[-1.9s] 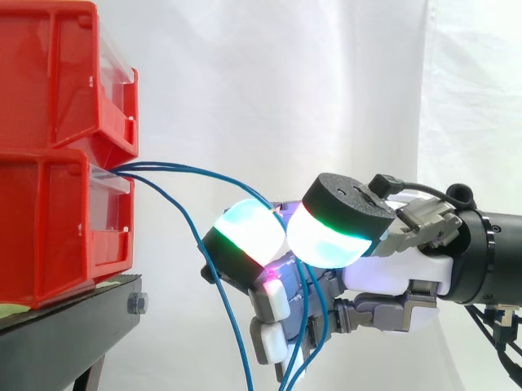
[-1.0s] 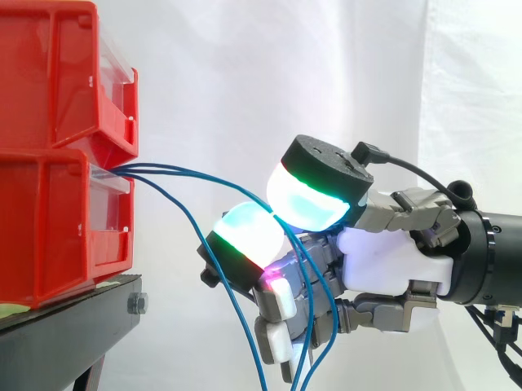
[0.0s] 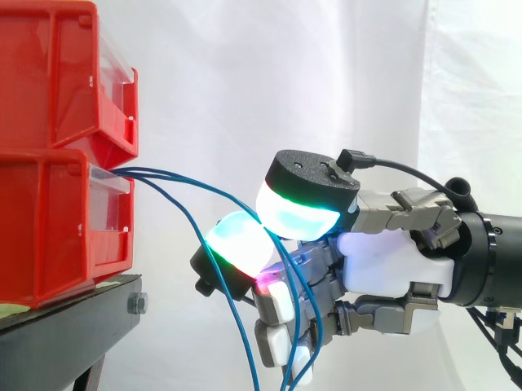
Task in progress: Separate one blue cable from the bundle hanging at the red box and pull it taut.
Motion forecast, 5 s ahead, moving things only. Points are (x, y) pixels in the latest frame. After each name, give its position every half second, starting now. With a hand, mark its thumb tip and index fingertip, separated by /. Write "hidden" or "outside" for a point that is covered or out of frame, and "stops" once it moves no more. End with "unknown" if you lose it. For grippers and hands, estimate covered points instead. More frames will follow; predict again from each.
blue cable: (263, 226) (262, 226) (266, 226) (273, 225) (283, 216) (285, 213) (282, 214) (273, 225) (273, 228) (277, 226) (283, 225)
blue cable with tape tag: (259, 222) (257, 224) (261, 224) (269, 223) (278, 215) (278, 211) (274, 212) (265, 226) (261, 237) stops
blue cable: (208, 252) (205, 252) (208, 252) (216, 253) (219, 254) (215, 254) (211, 254) (214, 253) (208, 257) (212, 256) (214, 256)
five-fingered robot hand: (272, 218)/(255, 231) (274, 226)/(253, 232) (275, 204)/(256, 232) (275, 161)/(263, 231) (289, 201)/(279, 226) (292, 209)/(279, 222) (288, 207)/(274, 222) (276, 221)/(265, 233) (285, 234)/(262, 236) (285, 202)/(265, 232) (278, 196)/(270, 230)

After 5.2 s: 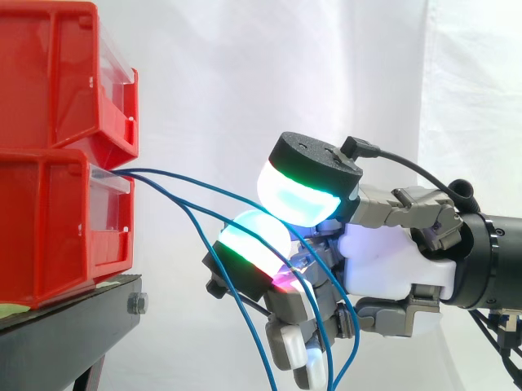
blue cable: (286, 225) (285, 222) (290, 228) (293, 228) (292, 209) (285, 214) (278, 217) (274, 218) (288, 227) (312, 221) (316, 191)
blue cable with tape tag: (261, 240) (202, 261) (204, 262) (205, 262) (206, 262) (206, 262) (206, 262) (206, 262) (205, 263) (203, 265) (202, 266)
blue cable: (214, 256) (196, 253) (197, 253) (200, 253) (201, 252) (202, 252) (202, 252) (202, 252) (205, 250) stops
five-fingered robot hand: (273, 201)/(272, 229) (273, 188)/(273, 229) (270, 202)/(275, 231) (271, 201)/(276, 230) (273, 186)/(276, 211) (269, 194)/(271, 219) (267, 200)/(268, 224) (266, 202)/(268, 227) (285, 214)/(289, 238) (310, 209)/(315, 232) (300, 174)/(304, 196)

